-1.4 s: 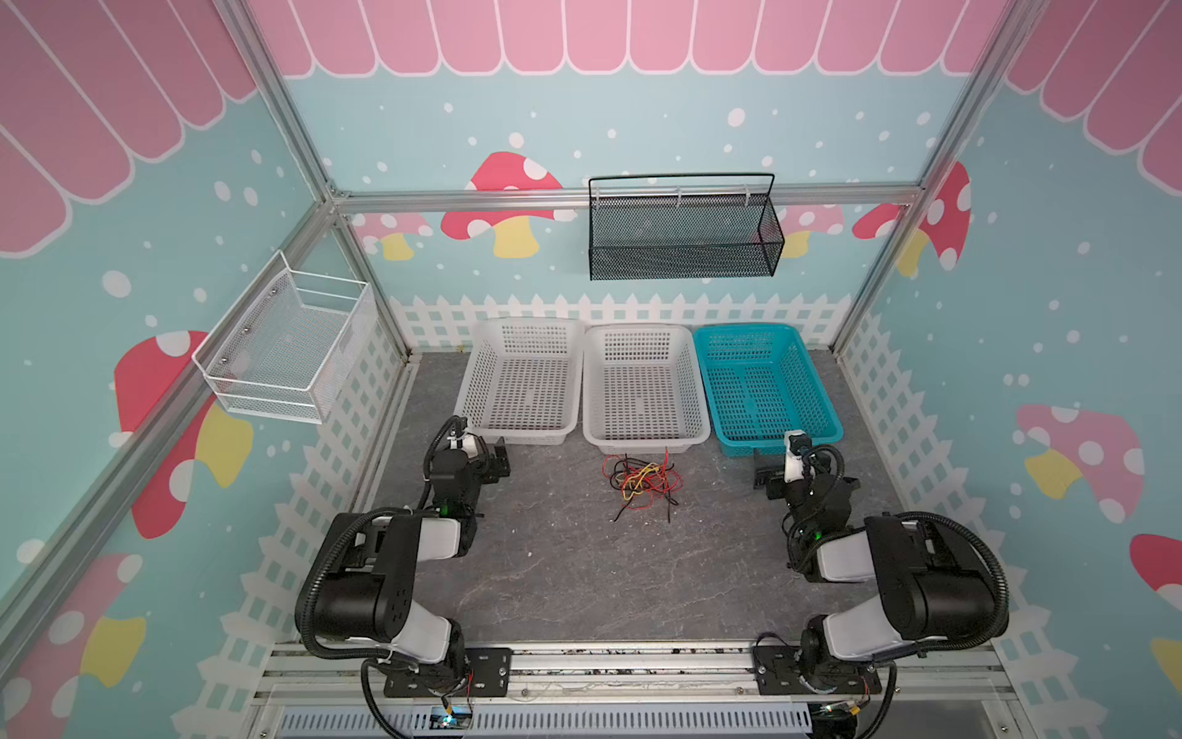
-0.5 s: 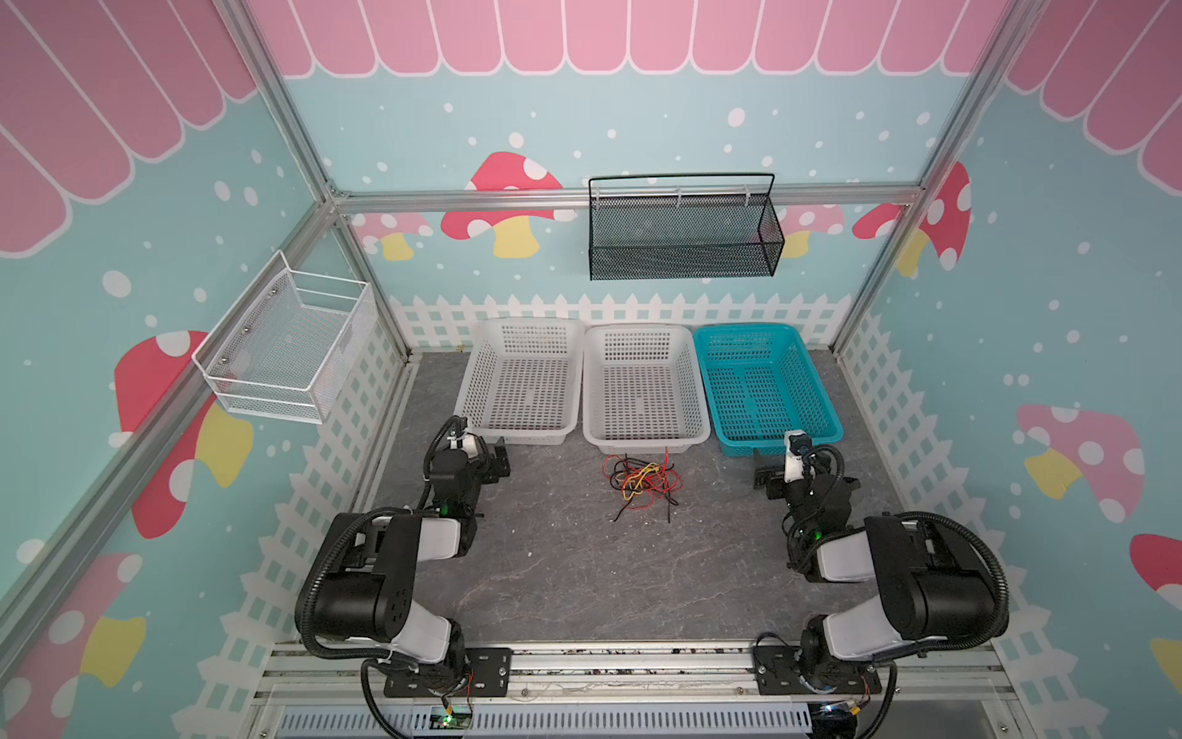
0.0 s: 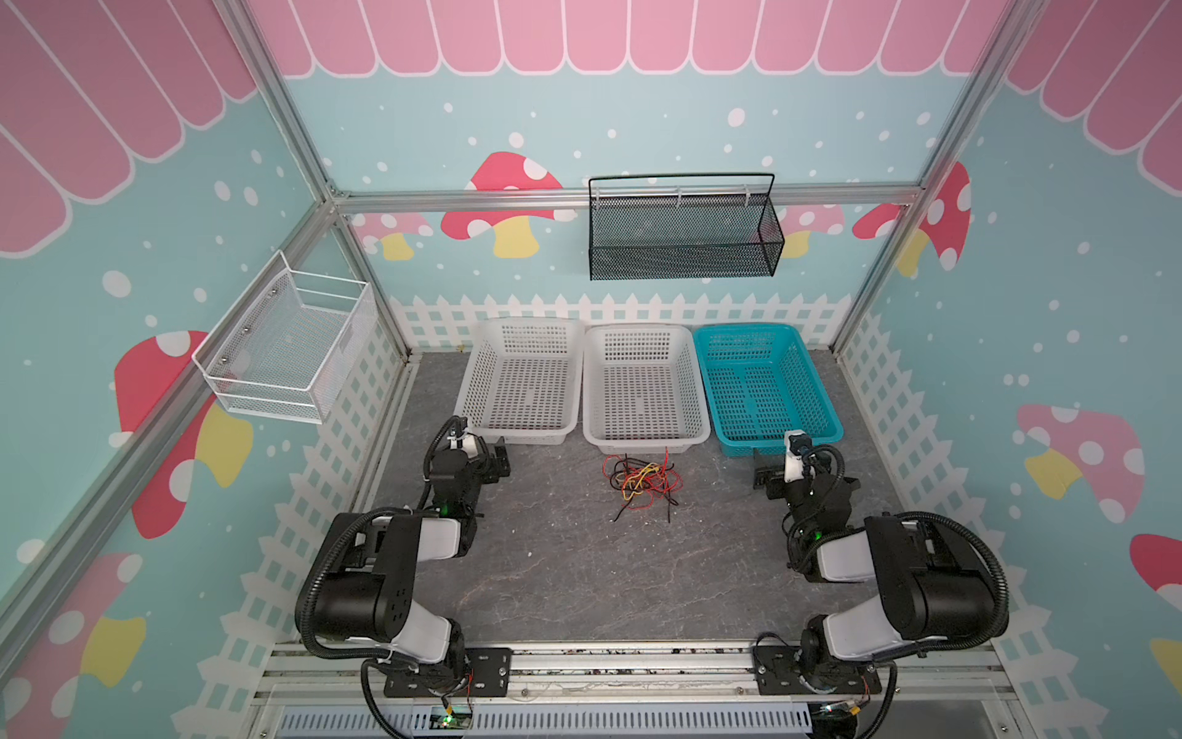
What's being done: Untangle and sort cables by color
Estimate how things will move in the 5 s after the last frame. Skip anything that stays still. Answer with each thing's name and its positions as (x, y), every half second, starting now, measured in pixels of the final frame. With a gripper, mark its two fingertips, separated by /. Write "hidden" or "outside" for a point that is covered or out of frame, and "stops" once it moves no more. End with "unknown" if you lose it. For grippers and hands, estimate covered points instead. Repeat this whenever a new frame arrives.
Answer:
robot's left gripper: (457, 442)/(502, 439) (447, 431)/(494, 424) (484, 449)/(531, 445) (560, 470)/(605, 484) (588, 475)/(631, 496) (590, 469)/(634, 485) (582, 474)/(626, 487) (607, 480)/(647, 505) (624, 480)/(651, 502) (628, 478)/(642, 486) (624, 481)/(625, 481)
robot's right gripper: (756, 450)/(802, 445) (769, 429)/(815, 428) (765, 434)/(805, 434) (710, 450)/(736, 444) (674, 450)/(690, 445) (660, 457)/(670, 454) (659, 460)/(668, 458) (661, 461)/(662, 461) (658, 451)/(658, 451) (657, 462)/(658, 462) (664, 462)/(664, 461)

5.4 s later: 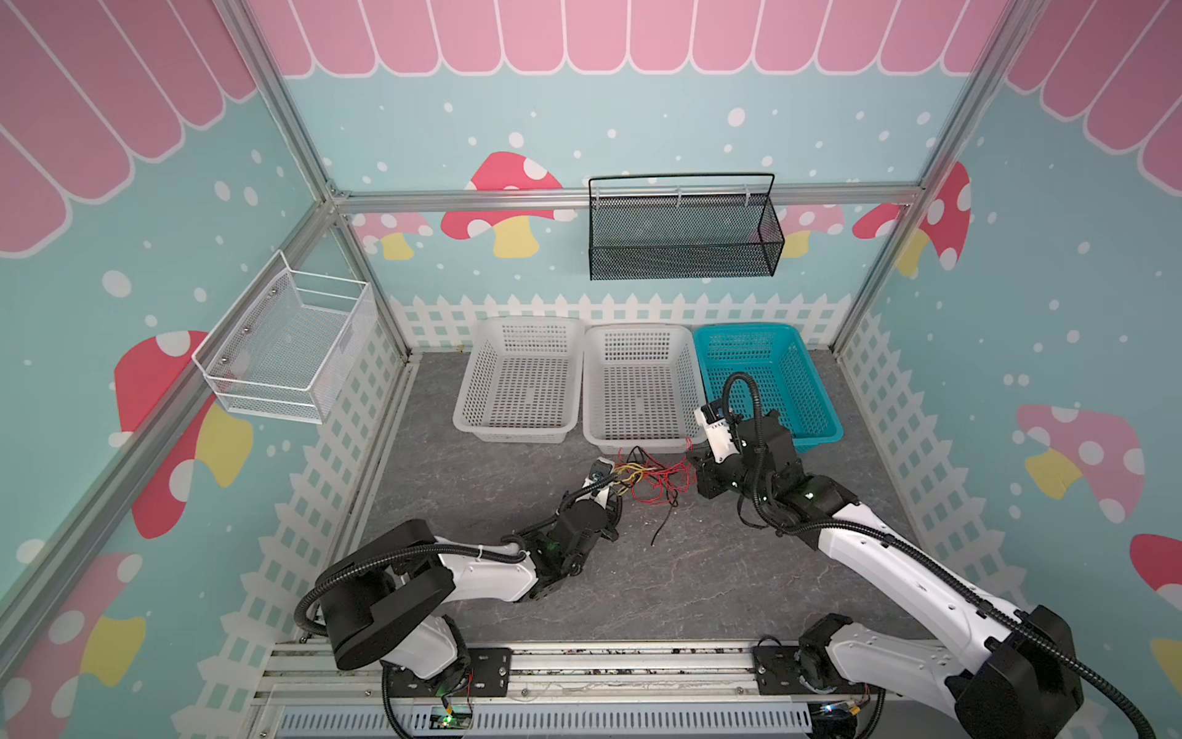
yellow cable: (632, 475) (621, 477) (611, 477) (600, 473) (593, 469) (603, 470) (614, 484) (619, 488) (619, 484) (619, 477) (619, 462)
red cable: (663, 479) (659, 480) (653, 488) (645, 490) (640, 491) (643, 498) (644, 510) (644, 514) (643, 513) (642, 508) (641, 500)
black cable: (648, 482) (648, 486) (644, 491) (638, 491) (633, 491) (634, 498) (637, 509) (639, 514) (638, 514) (637, 510) (636, 502)
robot's left gripper: (606, 482)/(607, 483) (578, 482)/(579, 483) (549, 480)/(550, 480) (535, 471)/(536, 472) (516, 467)/(517, 467) (545, 460)/(546, 460) (570, 467)/(571, 468) (579, 462)/(580, 462) (583, 459)/(584, 459) (570, 451)/(596, 463) (579, 461)/(612, 477)
robot's right gripper: (688, 454)/(689, 454) (700, 456)/(701, 456) (705, 467)/(705, 467) (700, 472)/(701, 472) (693, 474)/(694, 474) (689, 483)/(702, 478) (675, 472)/(696, 461) (637, 454)/(650, 439) (616, 459)/(622, 452) (617, 442)/(617, 442) (625, 428)/(626, 427)

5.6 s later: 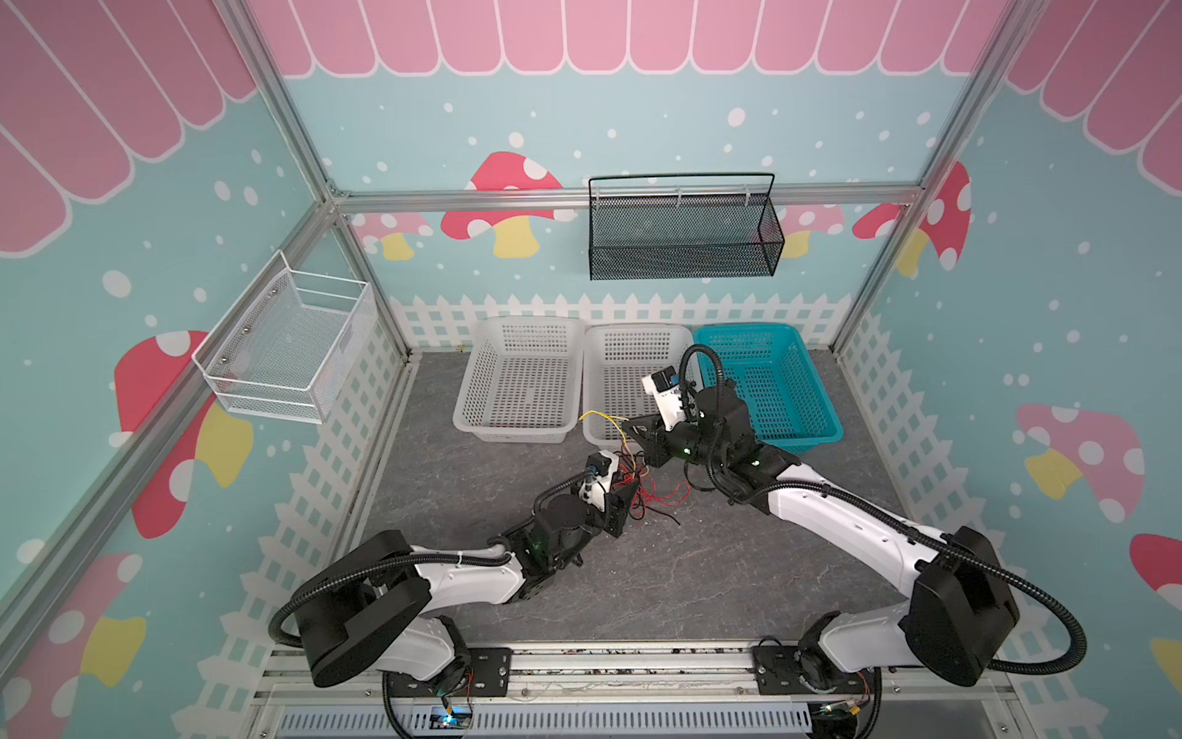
yellow cable: (619, 445) (628, 436) (648, 428) (677, 430) (670, 436) (673, 426) (676, 420) (676, 421) (676, 423) (670, 422) (663, 421)
black cable: (635, 491) (633, 473) (617, 481) (609, 481) (608, 482) (611, 479) (614, 477) stops
robot's left gripper: (622, 473)/(639, 483) (627, 476)/(628, 477) (609, 486)/(610, 486) (598, 491)/(599, 491) (596, 493)/(597, 494) (600, 493)/(601, 493) (603, 488)/(604, 488) (601, 490)/(602, 491) (608, 493)/(609, 494) stops
robot's right gripper: (623, 425)/(624, 424) (636, 420)/(637, 420) (678, 409)/(679, 408) (726, 398)/(727, 398) (706, 404)/(706, 404) (717, 388)/(718, 388) (752, 387)/(753, 387) (750, 403)/(750, 403) (701, 416)/(719, 414) (683, 444)/(710, 439) (657, 454)/(682, 447)

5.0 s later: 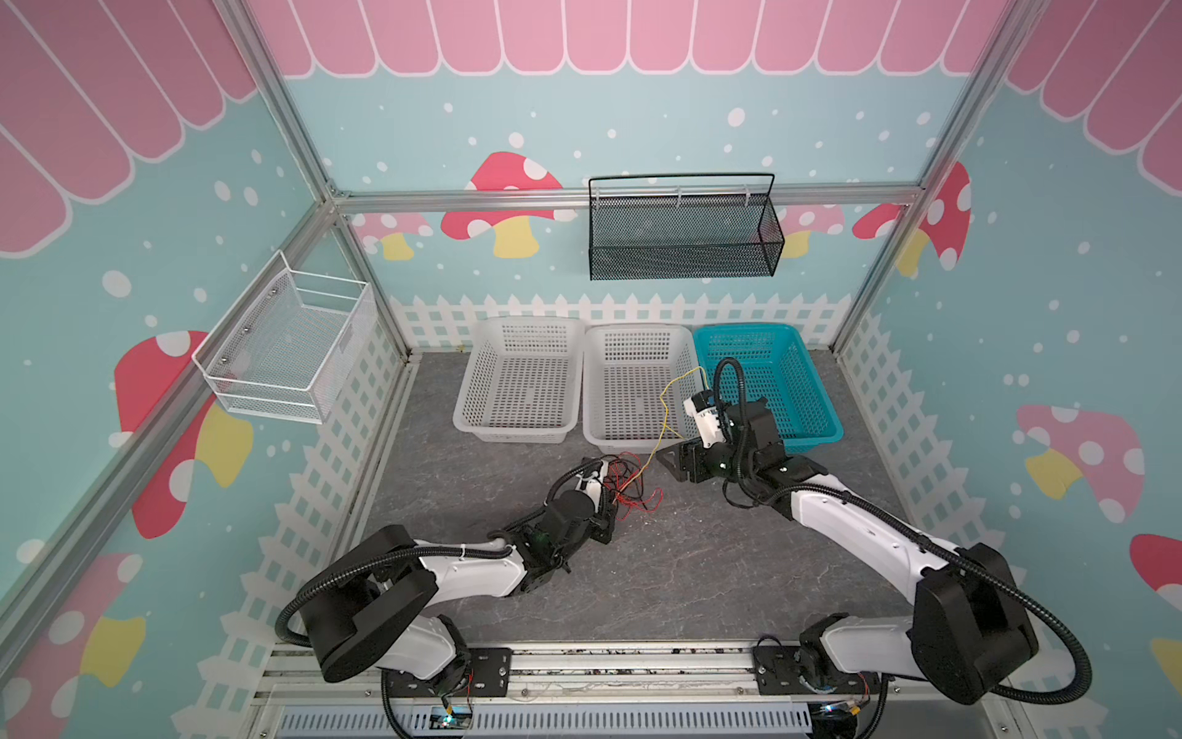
yellow cable: (663, 421) (658, 415) (641, 412) (643, 408) (665, 401) (674, 399) (680, 403) (682, 405) (696, 395) (705, 384) (708, 374)
robot's left gripper: (612, 494)/(613, 495) (616, 493)/(618, 493) (617, 493)/(618, 493) (614, 492)/(615, 493) (611, 479)/(612, 479) (601, 475)/(602, 475) (598, 477)/(598, 477) (594, 477)/(595, 477) (558, 498)/(570, 499) (573, 482)/(605, 489) (598, 481)/(600, 481)
robot's right gripper: (657, 454)/(682, 447) (639, 461)/(652, 458) (639, 453)/(642, 453) (646, 445)/(646, 444) (674, 436)/(674, 435) (687, 440)/(688, 440) (690, 444)/(690, 444) (688, 440)/(689, 440) (710, 423)/(710, 423) (695, 428)/(696, 428) (693, 427)/(694, 427)

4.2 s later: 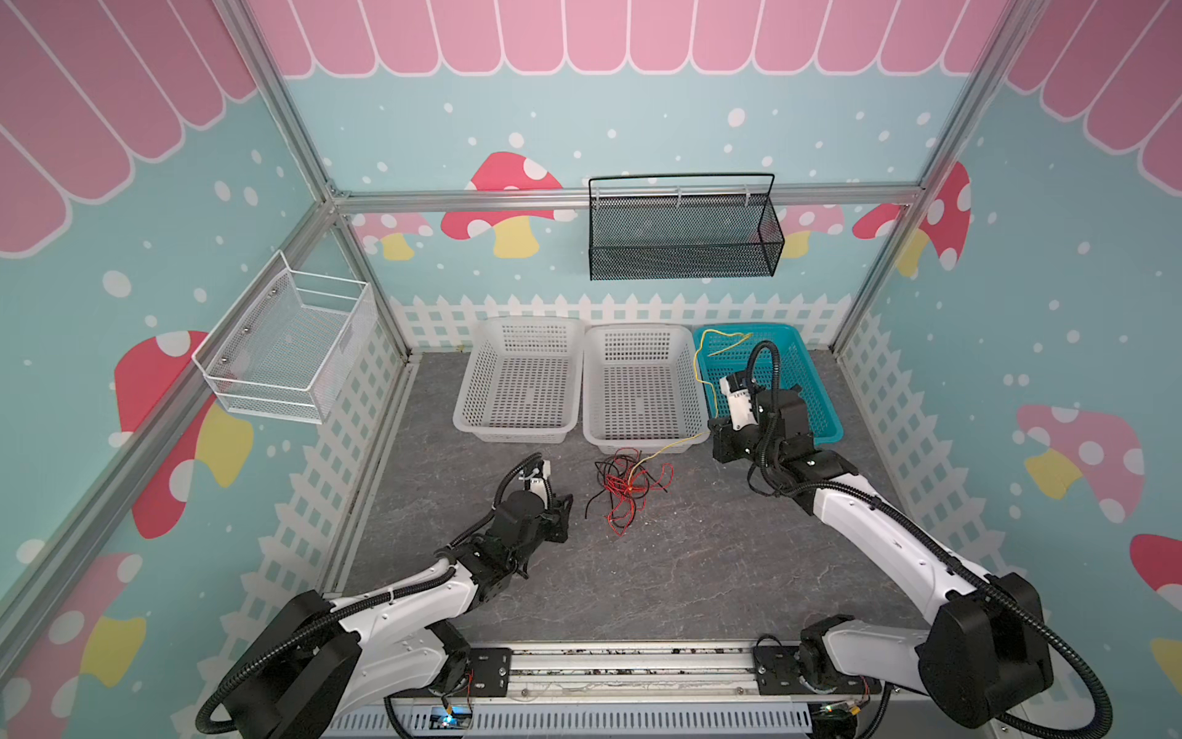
yellow cable: (704, 390) (706, 380) (709, 370) (711, 360) (768, 333) (788, 336) (771, 371) (752, 388) (755, 397) (756, 392) (758, 382)
teal plastic basket: (765, 386) (765, 386) (765, 386) (765, 386) (765, 386) (765, 386) (764, 388) (759, 398) (761, 414) stops
robot's left gripper: (557, 496)/(572, 498) (587, 474)/(609, 478) (596, 486)/(597, 486) (580, 495)/(581, 495) stops
robot's right gripper: (709, 423)/(710, 423) (692, 429)/(692, 429) (703, 422)/(704, 422) (721, 387)/(721, 387) (782, 367)/(783, 367) (819, 362)/(820, 362) (797, 374)/(797, 374) (779, 403)/(780, 403) (778, 408)/(781, 407) (778, 402)/(779, 402) (795, 372)/(796, 372)

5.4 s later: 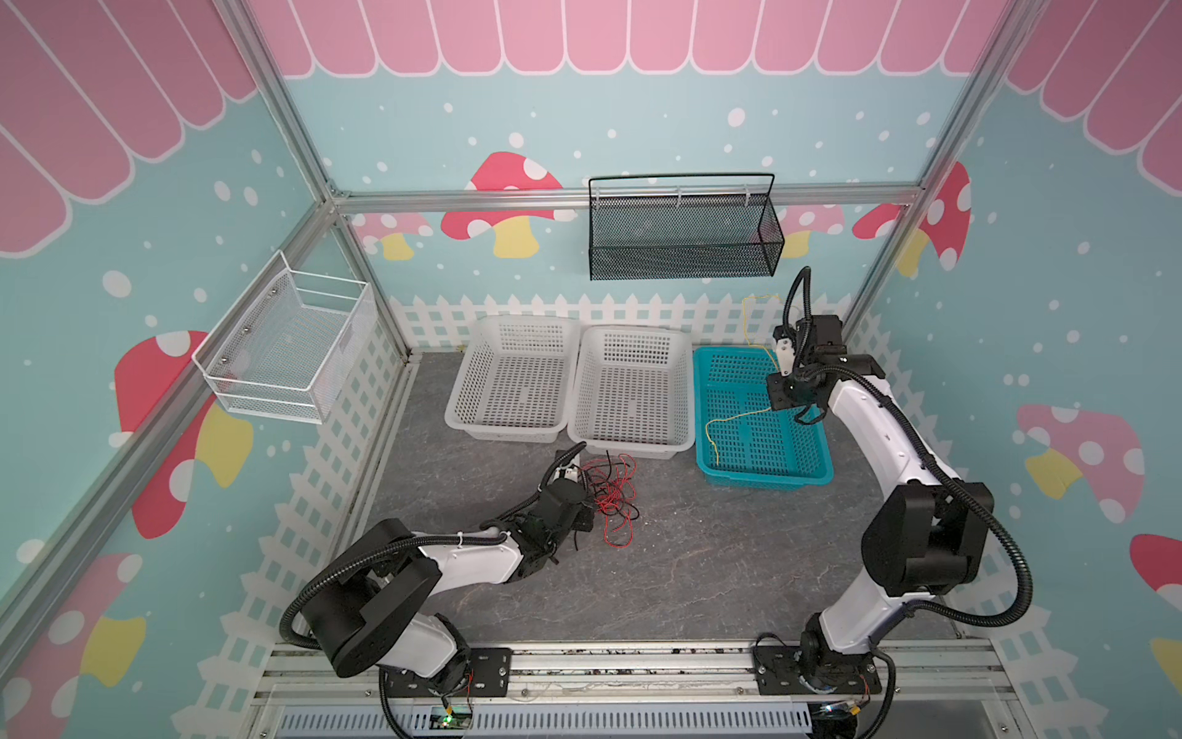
yellow cable: (754, 392) (749, 403) (745, 414) (745, 416) (746, 416) (745, 406) (743, 385) stops
teal plastic basket: (761, 414) (761, 414) (761, 414) (761, 414) (761, 414) (759, 404) (756, 383) stops
robot's left gripper: (583, 490)/(585, 490) (582, 492)/(584, 492) (583, 492)/(584, 492) (583, 493)/(584, 493) (584, 490)/(587, 491) (584, 488)/(590, 489) (588, 486)/(595, 487) (581, 488)/(593, 490) (542, 488)/(587, 494) (525, 489)/(571, 491) (522, 490)/(568, 491)
robot's right gripper: (780, 392)/(781, 392) (762, 442)/(765, 442) (753, 444)/(770, 444) (755, 463)/(774, 463) (746, 496)/(764, 498) (752, 471)/(772, 473) (751, 442)/(772, 443) (704, 449)/(724, 444) (651, 476)/(670, 463) (616, 505)/(634, 487) (616, 484)/(616, 484)

